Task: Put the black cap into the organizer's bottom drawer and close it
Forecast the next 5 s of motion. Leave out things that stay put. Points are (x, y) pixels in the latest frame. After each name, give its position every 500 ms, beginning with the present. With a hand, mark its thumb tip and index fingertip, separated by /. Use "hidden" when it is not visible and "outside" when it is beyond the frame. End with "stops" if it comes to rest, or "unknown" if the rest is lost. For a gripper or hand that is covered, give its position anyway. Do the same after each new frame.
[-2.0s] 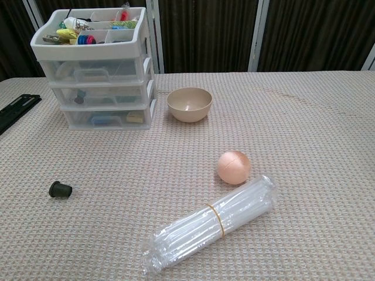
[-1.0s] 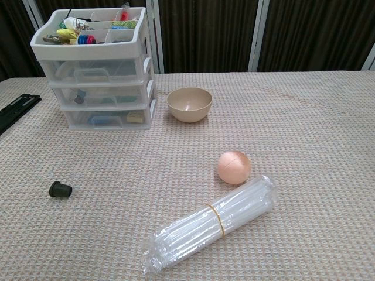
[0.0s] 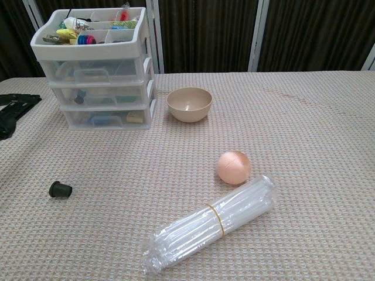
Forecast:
clear plastic drawer: (103, 89) (103, 89) (103, 89) (103, 89) (103, 89) (103, 90) (103, 92) (103, 92) (103, 92) (102, 94) (100, 99)
robot hand: (1, 139)/(33, 99) (50, 149)/(82, 105) (73, 148)/(97, 106) (86, 145)/(107, 104) (94, 143)/(114, 105) (97, 143)/(117, 108) (87, 153)/(111, 116) (65, 131)/(93, 107) (49, 90)/(73, 85) (48, 92)/(69, 92) (49, 96)/(67, 104)

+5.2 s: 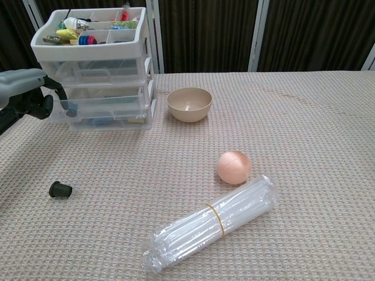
black cap: (60, 190) (60, 190) (60, 190) (60, 190) (60, 190) (61, 189) (64, 188) (72, 168) (84, 122) (94, 99) (101, 115)
clear plastic drawer: (100, 101) (96, 111) stops
robot hand: (49, 98)/(66, 108) (33, 104)/(54, 115) (35, 113)/(53, 93) (12, 174)/(46, 124) (24, 194)/(45, 166) (42, 200)/(60, 177) (56, 197)/(71, 180) (67, 179)/(81, 163) (80, 133)/(93, 118) (85, 104)/(91, 91) (71, 116)/(76, 100)

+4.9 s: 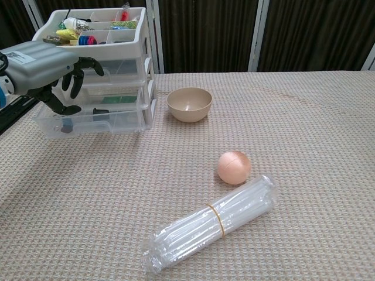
black cap: (101, 115) (101, 114) (101, 116) (100, 116) (95, 109) (95, 109) (95, 110) (94, 106) (98, 100) (104, 92) (105, 87)
clear plastic drawer: (95, 111) (95, 111) (95, 111) (94, 110) (89, 105) (89, 106) (88, 105) (87, 104) (92, 97) (98, 89) (98, 86)
robot hand: (80, 109)/(73, 97) (46, 136)/(86, 109) (14, 170)/(65, 162) (22, 168)/(69, 162) (35, 158)/(78, 150) (15, 158)/(62, 151) (6, 158)/(55, 154) (5, 150)/(55, 147) (18, 141)/(64, 137) (29, 131)/(73, 124) (31, 124)/(74, 115)

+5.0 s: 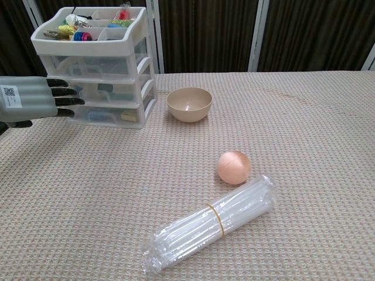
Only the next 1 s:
robot hand: (31, 124)/(74, 114) (3, 131)/(55, 102) outside

